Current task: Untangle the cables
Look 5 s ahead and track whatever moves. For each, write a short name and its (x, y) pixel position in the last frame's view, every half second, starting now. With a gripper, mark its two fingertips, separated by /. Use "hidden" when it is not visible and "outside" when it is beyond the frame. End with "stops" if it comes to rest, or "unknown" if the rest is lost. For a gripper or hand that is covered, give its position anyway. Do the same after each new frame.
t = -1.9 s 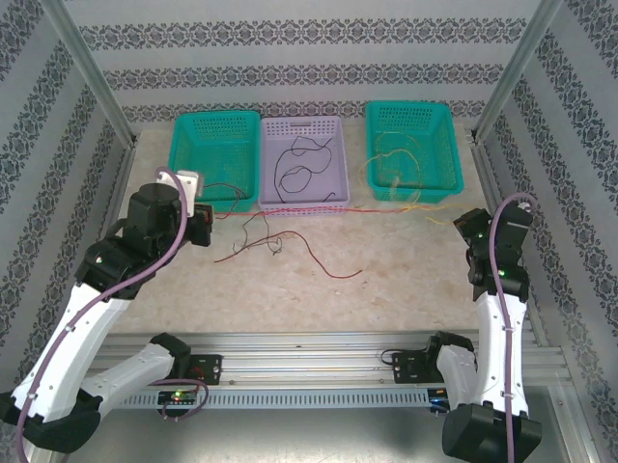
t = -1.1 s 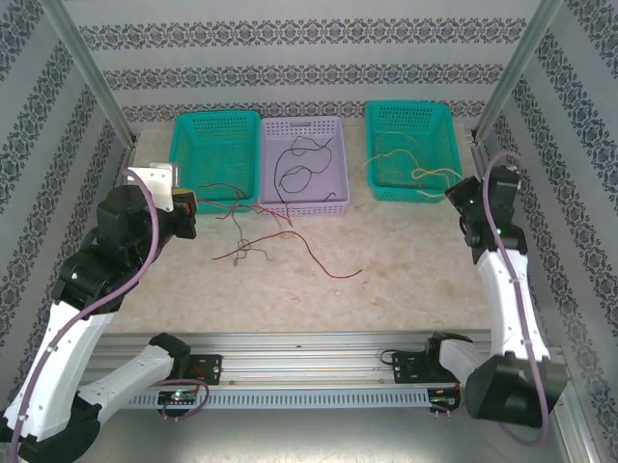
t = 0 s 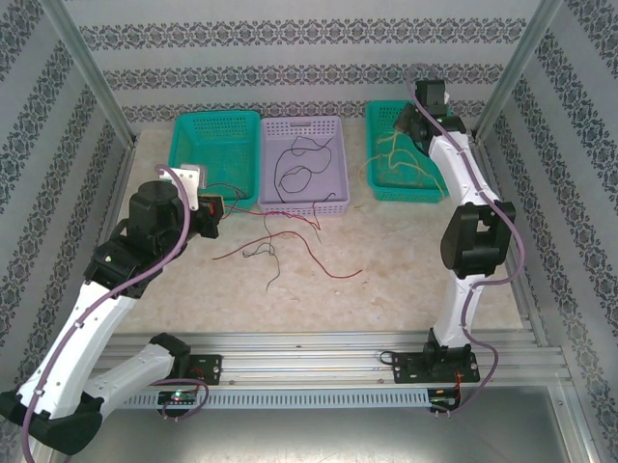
yellow cable: (408, 162) (408, 148) (401, 160) (393, 177) (396, 161) (394, 143) (385, 160) (382, 167) stops
yellow cable: (392, 161) (380, 162) (375, 161) stops
red cable: (275, 213) (277, 215) (279, 215) (279, 215) (279, 215) (280, 216) (282, 217) (283, 218) (285, 218) (290, 216) (295, 212)
teal plastic basket: (412, 151) (401, 153) stops
robot's left gripper: (220, 199)/(220, 199) (222, 201)/(222, 201) (223, 203)/(223, 203) (225, 203)/(225, 203) (225, 203)/(225, 203) (227, 204)/(227, 204) (228, 205)/(228, 205) (229, 205)/(229, 205) (231, 204)/(231, 204) (236, 202)/(236, 202) (246, 200)/(246, 200)
robot's right gripper: (411, 122)/(411, 122) (423, 71)/(423, 71) (424, 81)/(424, 81) (410, 178)/(410, 178) (427, 146)/(427, 146) (411, 101)/(411, 101) (392, 135)/(398, 137) (381, 132)/(391, 136) (358, 172)/(373, 176) (315, 240)/(328, 234) (280, 247)/(295, 240)

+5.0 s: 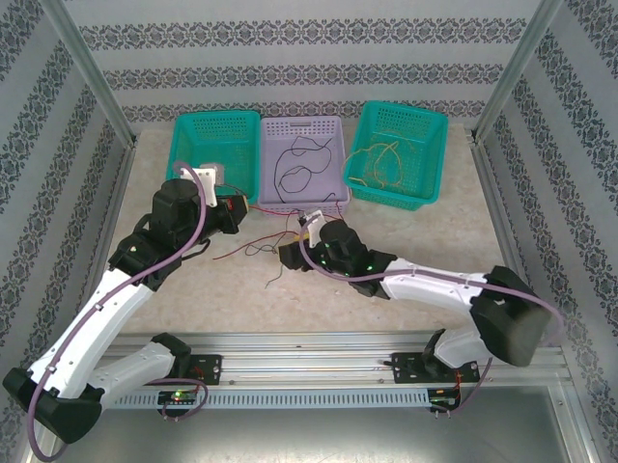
black cable: (282, 241) (284, 239) (289, 238) (294, 237) (297, 236) (295, 236) (296, 236) stops
robot's left gripper: (246, 200)/(246, 200) (245, 196)/(245, 196) (230, 185)/(230, 185) (245, 185)/(245, 185) (248, 188)/(248, 188) (232, 182)/(232, 182) (244, 183)/(244, 183) (249, 188)/(249, 188) stops
robot's right gripper: (280, 247)/(295, 240) (282, 228)/(282, 228) (308, 239)/(313, 237) (274, 249)/(287, 243) (278, 230)/(278, 230) (305, 237)/(305, 237) (274, 238)/(287, 231) (269, 229)/(285, 223) (276, 230)/(292, 223) (270, 254)/(293, 236) (279, 243)/(305, 228)

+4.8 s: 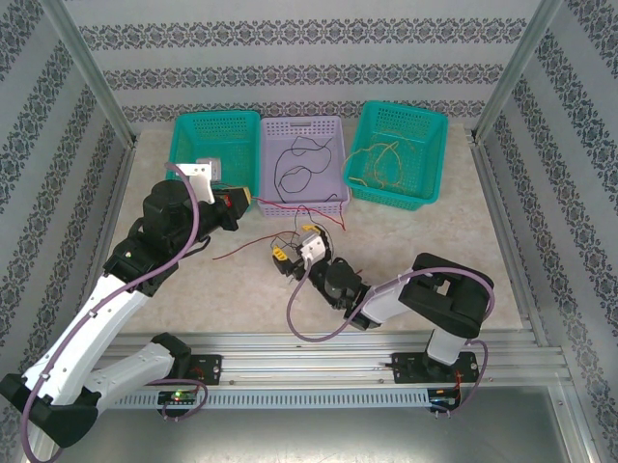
red cable: (301, 208) (302, 207) (293, 196) (282, 178) (262, 156) (225, 139) (228, 153) (231, 162) (234, 177) stops
black cable: (299, 238) (302, 238) (309, 245) (340, 242) (391, 226) (390, 225) (339, 193) (320, 166) (310, 179) stops
robot's left gripper: (248, 191)/(248, 191) (251, 190)/(251, 190) (244, 187)/(244, 187) (198, 144)/(198, 144) (173, 110)/(173, 110) (163, 109)/(163, 109) (174, 122)/(174, 122) (189, 145)/(189, 145) (190, 162)/(191, 162) (197, 163)/(218, 160) (176, 155)/(213, 144)
robot's right gripper: (277, 246)/(301, 229) (275, 225)/(302, 213) (300, 225)/(300, 225) (353, 232)/(353, 232) (381, 198)/(381, 198) (428, 179)/(428, 179) (347, 132)/(347, 132) (318, 109)/(318, 109) (297, 141)/(297, 141) (292, 136)/(305, 134) (313, 158)/(327, 154)

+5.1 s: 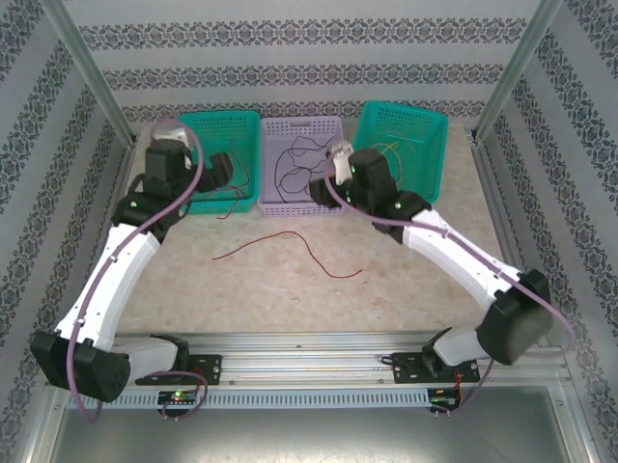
red cable: (290, 249) (290, 249) (290, 249) (289, 250) (287, 252) (285, 254) (253, 186) (224, 143) (215, 156) (210, 171) (210, 172)
robot's left gripper: (186, 170)/(223, 161) (259, 234)/(295, 239) (300, 250)/(331, 255) (311, 263)/(326, 265) (316, 263)/(316, 263) (298, 256)/(298, 256) (268, 189)/(268, 189) (207, 135)/(207, 135) (211, 147)/(211, 147) (216, 170)/(216, 170) (210, 175)/(227, 168)
robot's right gripper: (314, 182)/(328, 178) (367, 209)/(388, 205) (386, 217)/(409, 214) (391, 222)/(413, 218) (391, 226)/(413, 222) (388, 227)/(410, 223) (379, 224)/(401, 220) (372, 208)/(394, 205) (374, 165)/(393, 168) (340, 181)/(355, 183) (342, 172)/(357, 175)

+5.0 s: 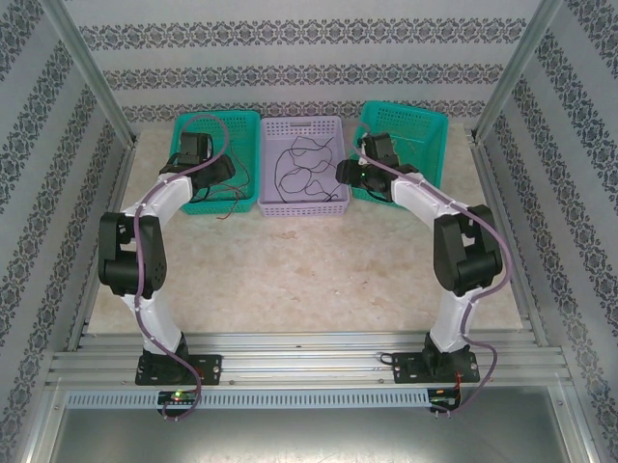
yellow cable: (382, 164) (382, 165) (384, 166) (388, 167) (392, 168) (398, 169) (396, 170) stops
teal plastic basket: (396, 154) (396, 154) (398, 154) (402, 154) (407, 154) (412, 154) (410, 154) (408, 154) (405, 154) stops
robot's left gripper: (210, 175)/(227, 168) (205, 169)/(225, 160) (203, 184)/(230, 169) (207, 186)/(234, 171) (210, 187)/(237, 173) (211, 189)/(239, 175) (210, 191)/(238, 177) (210, 191)/(238, 177) (211, 194)/(239, 180) stops
robot's right gripper: (342, 172)/(357, 175) (355, 156)/(369, 160) (352, 148)/(362, 152) (357, 151)/(362, 153) (364, 153)/(367, 154) (366, 155)/(376, 159) (381, 142)/(389, 150) (371, 137)/(378, 146) (372, 141)/(378, 150) (376, 140)/(376, 140) (414, 104)/(414, 104)

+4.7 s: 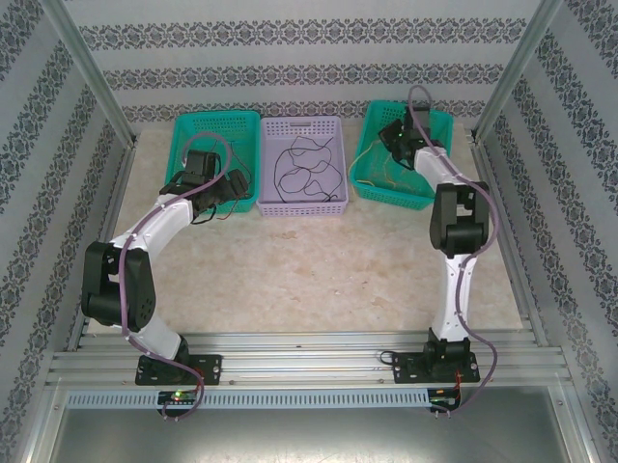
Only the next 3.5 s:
yellow cable: (389, 171) (396, 172) (402, 174) (407, 176) stops
yellow cable: (375, 157) (383, 157) (392, 157) (395, 153) stops
robot's left gripper: (212, 198)/(240, 184) (212, 198)/(240, 184) (218, 198)/(247, 186) (215, 194)/(246, 182) (190, 197)/(224, 185) (164, 218)/(199, 210) (155, 226)/(188, 216) (170, 221)/(203, 215)
robot's right gripper: (385, 135)/(385, 135) (423, 100)/(423, 100) (403, 127)/(403, 127) (391, 111)/(414, 124) (418, 167)/(450, 181) (408, 212)/(441, 217) (406, 211)/(439, 215) (402, 211)/(435, 213)

